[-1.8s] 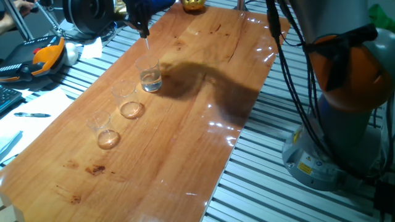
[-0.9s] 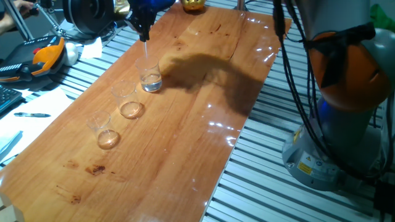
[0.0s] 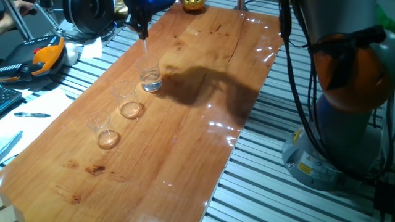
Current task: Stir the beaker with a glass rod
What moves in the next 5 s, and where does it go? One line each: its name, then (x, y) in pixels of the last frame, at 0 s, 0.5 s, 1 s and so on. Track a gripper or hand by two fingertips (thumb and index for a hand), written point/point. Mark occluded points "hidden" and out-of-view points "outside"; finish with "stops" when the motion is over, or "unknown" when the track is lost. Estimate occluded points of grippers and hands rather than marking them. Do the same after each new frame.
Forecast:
operator's hand: (31, 7)/(34, 4) (32, 9)/(35, 5) (34, 9)/(37, 5) (35, 9)/(38, 6) (35, 9)/(39, 5) (37, 9)/(40, 4) (38, 9)/(41, 4) (38, 9)/(41, 4) (39, 9)/(42, 4) (41, 9)/(43, 4) (43, 9)/(45, 5)
gripper: (142, 38)/(144, 36) (143, 42)/(145, 41) (144, 43)/(146, 42) (146, 45)/(148, 44) (148, 44)/(150, 43) (148, 42)/(150, 41) (150, 42)/(152, 42) (150, 43)/(152, 42) (151, 43)/(153, 43) (152, 43)/(154, 42) (154, 42)/(156, 42)

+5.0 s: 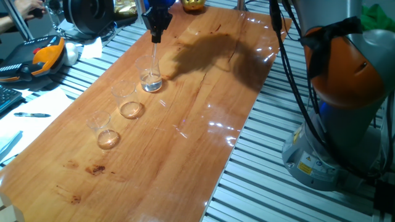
gripper: (154, 42)/(156, 42) (155, 42)/(157, 42) (156, 42)/(158, 42) (155, 42)/(157, 42) (154, 42)/(159, 42) (154, 40)/(159, 39) (152, 31)/(157, 29) (147, 23)/(147, 23) (140, 25)/(140, 25) (140, 29)/(140, 29) (142, 29)/(142, 29)

